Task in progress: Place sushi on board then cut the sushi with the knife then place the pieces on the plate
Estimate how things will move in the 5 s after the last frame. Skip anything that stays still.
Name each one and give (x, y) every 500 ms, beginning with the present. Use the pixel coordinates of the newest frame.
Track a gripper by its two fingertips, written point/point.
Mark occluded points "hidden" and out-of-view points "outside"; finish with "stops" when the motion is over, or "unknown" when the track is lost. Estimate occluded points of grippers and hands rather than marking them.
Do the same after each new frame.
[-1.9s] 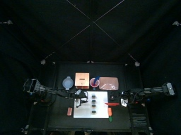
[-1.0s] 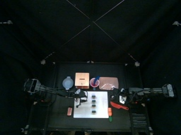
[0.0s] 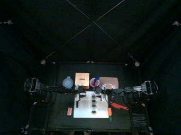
dark green sushi piece: (94, 97) (94, 97) (94, 97) (100, 91) (104, 84) stops
dark green sushi piece: (94, 101) (94, 101) (94, 101) (94, 101) (94, 101) (94, 101) (94, 101) (94, 101) (95, 100) (102, 91) (108, 84)
robot's right gripper: (98, 98)/(98, 92) (95, 100)/(96, 94) (95, 99)/(95, 95) (101, 93)/(102, 89) (105, 86)/(107, 83) (104, 86)/(107, 81) (98, 100)/(98, 95) (96, 104)/(96, 98) (97, 102)/(97, 99) (107, 90)/(109, 87) (110, 86)/(112, 83)

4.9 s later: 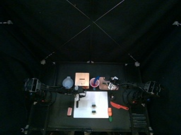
dark green sushi piece: (94, 106) (94, 106) (94, 106) (94, 106) (98, 99) (103, 93) (113, 85) hidden hidden (114, 86) (114, 86)
robot's right gripper: (110, 86)/(112, 83) (109, 87)/(112, 83) (101, 102)/(101, 96) (96, 108)/(96, 102) (95, 108)/(95, 104) (103, 96)/(104, 93) (113, 88)/(115, 86) (114, 87)/(117, 84) (104, 98)/(105, 93) (98, 113)/(98, 107) (95, 115)/(95, 109)

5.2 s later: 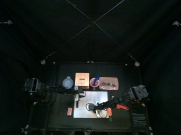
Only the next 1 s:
dark green sushi piece: (94, 112) (103, 93) (107, 79)
robot's right gripper: (95, 114)/(95, 110) (104, 96)/(104, 92) (110, 82)/(112, 79)

